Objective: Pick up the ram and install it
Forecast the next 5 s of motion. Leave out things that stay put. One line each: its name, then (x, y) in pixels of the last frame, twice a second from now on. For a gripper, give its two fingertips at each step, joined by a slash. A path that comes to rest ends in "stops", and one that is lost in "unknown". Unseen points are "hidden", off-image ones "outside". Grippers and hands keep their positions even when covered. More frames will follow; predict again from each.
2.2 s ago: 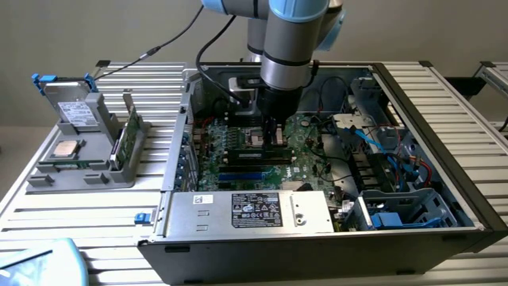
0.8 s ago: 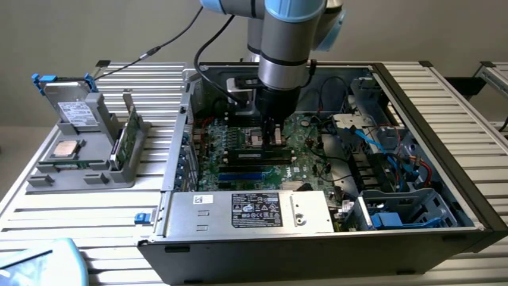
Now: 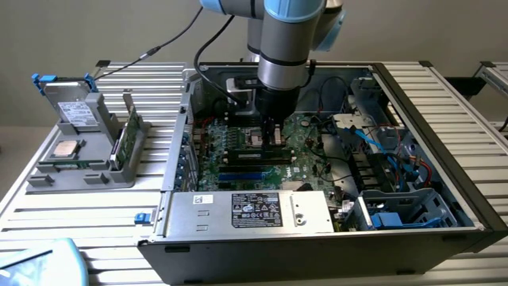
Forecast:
gripper: (265, 155)/(266, 156) (265, 155)/(266, 156) (265, 155)/(266, 156) (265, 155)/(266, 157) (265, 156)/(265, 157) (265, 156)/(265, 157) (265, 155)/(266, 159) (264, 151)/(266, 161) (264, 147)/(267, 161) (263, 144)/(267, 158) (263, 143)/(267, 157)

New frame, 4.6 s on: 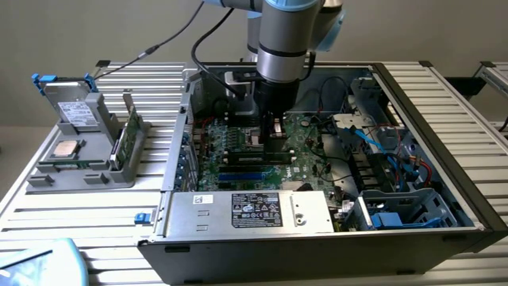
gripper: (263, 144)/(267, 158) (263, 143)/(267, 157) (264, 148)/(265, 152) (265, 150)/(265, 150) (265, 150)/(265, 150) (265, 150)/(265, 150) (265, 150)/(265, 150) (272, 150)/(272, 150) (276, 150)/(276, 150) stops

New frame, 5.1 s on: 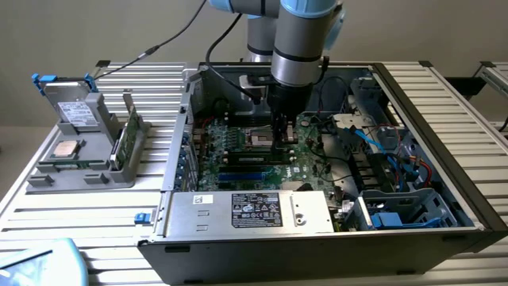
gripper: (276, 153)/(276, 153) (276, 152)/(276, 152) (274, 149)/(274, 149) (266, 149)/(266, 149) (258, 149)/(258, 149) (255, 150)/(255, 150) stops

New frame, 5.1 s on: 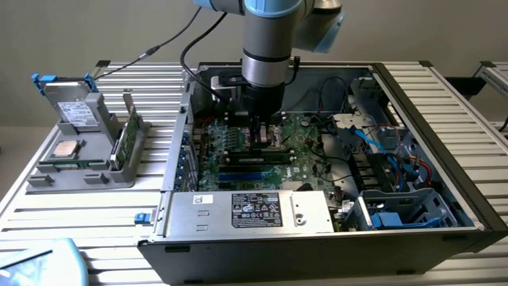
gripper: (254, 154)/(254, 154) (254, 152)/(254, 152) (257, 150)/(257, 150) (264, 149)/(264, 149) stops

